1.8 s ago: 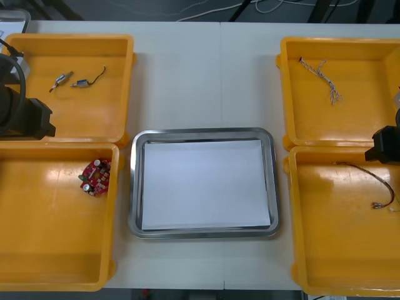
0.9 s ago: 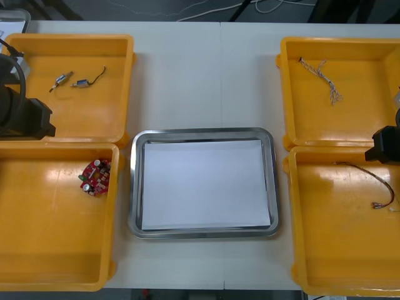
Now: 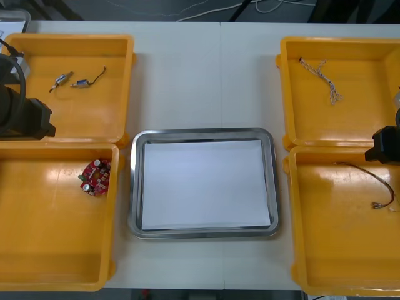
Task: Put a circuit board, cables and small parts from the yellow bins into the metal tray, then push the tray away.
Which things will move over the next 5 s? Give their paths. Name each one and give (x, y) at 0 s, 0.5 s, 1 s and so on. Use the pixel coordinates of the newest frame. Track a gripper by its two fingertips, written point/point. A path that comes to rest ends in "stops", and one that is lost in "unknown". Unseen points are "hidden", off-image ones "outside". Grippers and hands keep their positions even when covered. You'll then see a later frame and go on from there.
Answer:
robot's left gripper: (52, 133)/(27, 134) (52, 133)/(27, 134) (52, 133)/(27, 134) (52, 133)/(27, 134) (52, 133)/(27, 134) (53, 143)/(29, 144) (58, 150)/(34, 150) (64, 170)/(41, 173) (73, 178)/(51, 182) (81, 186)/(60, 187) (95, 183)/(74, 184)
robot's right gripper: (367, 159)/(390, 161) (367, 159)/(390, 161) (367, 159)/(390, 161) (367, 159)/(390, 161) (367, 159)/(390, 161) (367, 158)/(391, 160) (379, 161)/outside (383, 171)/outside (388, 179)/outside (392, 191)/outside (380, 195)/(398, 210)

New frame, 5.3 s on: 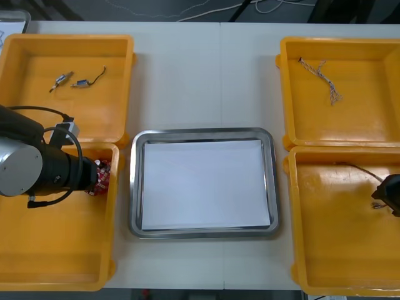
red round circuit board: (97, 177) (97, 177) (97, 177) (97, 177) (97, 177) (97, 177) (96, 178) (95, 184) (82, 193) (63, 199) (51, 205)
red, black and yellow wire harness: (377, 184) (377, 184) (377, 184) (376, 184) (375, 183) (374, 182) (371, 186) (371, 208) (369, 220) (364, 224) (364, 224)
robot's left gripper: (96, 179)/(76, 180) (95, 184)/(75, 186) (91, 182)/(71, 184) (91, 183)/(71, 185) (93, 183)/(74, 185) (95, 186)/(78, 187) (89, 188)/(83, 189) (92, 194)/(86, 194) (73, 203)/(67, 203) (50, 210)/(45, 208) (40, 213)/(34, 211)
robot's right gripper: (374, 196)/(392, 212) (372, 197)/(388, 213) (369, 199)/(384, 215) (373, 203)/(381, 212) (376, 207)/(378, 210) (384, 204)/(387, 206) (383, 209)/(387, 212) (390, 241)/(394, 243) (384, 244)/outside (380, 227)/outside (374, 211)/(398, 213)

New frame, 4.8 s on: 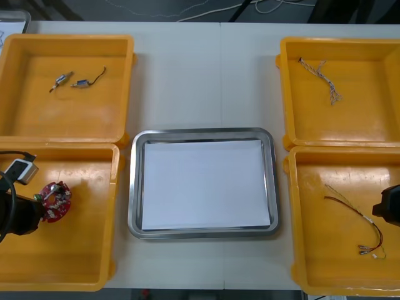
red round circuit board: (53, 202) (48, 211) (45, 216) (45, 217) (48, 218) stops
red, black and yellow wire harness: (364, 224) (364, 224) (364, 224) (364, 224) (364, 224) (364, 224) (364, 224) (362, 224) (363, 220) (377, 207) (399, 193)
robot's left gripper: (42, 212)/(36, 210) (35, 218)/(30, 216) (30, 227)/(25, 225) (32, 226)/(26, 223) (41, 228)/(27, 222) (56, 223)/(40, 215) (57, 215)/(42, 208) (36, 202)/(18, 202) (19, 202)/outside (19, 197)/outside (27, 197)/(8, 209)
robot's right gripper: (375, 213)/(399, 222) (375, 209)/(396, 205) (374, 208)/(391, 198) (376, 215)/(393, 204) (370, 221)/(386, 211) (361, 226)/(377, 216) (357, 228)/(372, 217) (359, 225)/(367, 220) (363, 221)/(364, 221) (389, 208)/(389, 208) outside

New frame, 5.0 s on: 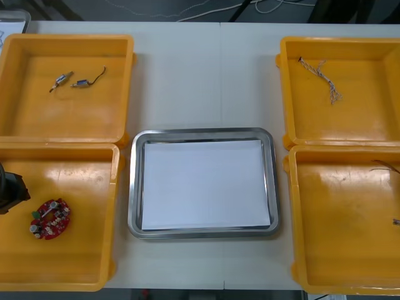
red, black and yellow wire harness: (399, 193) (386, 185) (373, 178) (360, 177) (354, 173) stops
robot's left gripper: (27, 197)/(8, 209) (35, 202)/(17, 214) (35, 207)/(19, 217) (41, 211)/(29, 219) (40, 212)/(31, 218) (35, 214)/(33, 215) (35, 218)/(32, 220) (41, 215)/(28, 223) (35, 218)/(21, 228) (30, 216)/(16, 226) (28, 216)/(14, 226)
robot's right gripper: outside outside (381, 175)/(382, 174) (363, 179)/(364, 178) (361, 172)/(362, 171) stops

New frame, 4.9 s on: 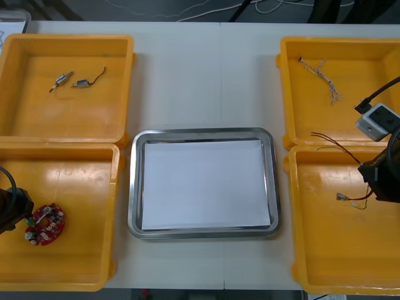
red round circuit board: (45, 224) (45, 224) (45, 224) (44, 225) (44, 223) (45, 208) (56, 178) (82, 174) (106, 183) (121, 188) (134, 191)
robot's left gripper: (28, 216)/(14, 225) (29, 217)/(15, 226) (33, 218)/(20, 227) (31, 222)/(28, 224) (30, 222)/(27, 224) (31, 205)/(28, 207) (39, 163)/(36, 164) (72, 162)/(68, 163) (96, 174)/(92, 175) (113, 176)/(110, 178) (122, 179)/(119, 180)

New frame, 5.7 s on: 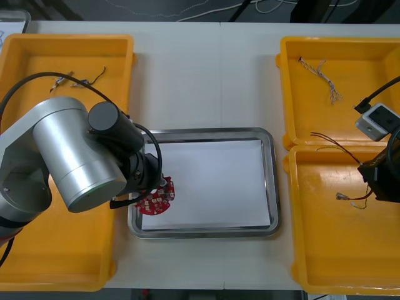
red round circuit board: (154, 194) (155, 199) (156, 204) (158, 207) (160, 208) (162, 208) stops
red, black and yellow wire harness: (354, 172) (354, 172) (354, 172) (354, 172) (354, 172) (354, 172) (354, 172) (354, 172) (338, 174) (313, 177) (288, 181)
robot's left gripper: (143, 181)/(140, 182) (155, 182)/(151, 183) (151, 190)/(148, 190) (150, 191)/(147, 192) (153, 193)/(150, 194) (153, 193)/(150, 194) (162, 193)/(141, 194) (156, 197)/(135, 198) (153, 184)/(132, 187) (142, 161)/(119, 166) (107, 135)/(83, 141)
robot's right gripper: (361, 171)/(361, 170) (361, 171)/(361, 170) (361, 171)/(361, 170) (361, 171)/(361, 170) (361, 171)/(361, 170) (361, 171)/(361, 170) (361, 171)/(361, 170) (361, 171)/(361, 170) (359, 172)/(360, 171) (336, 184)/(336, 183) (292, 177)/(292, 176)

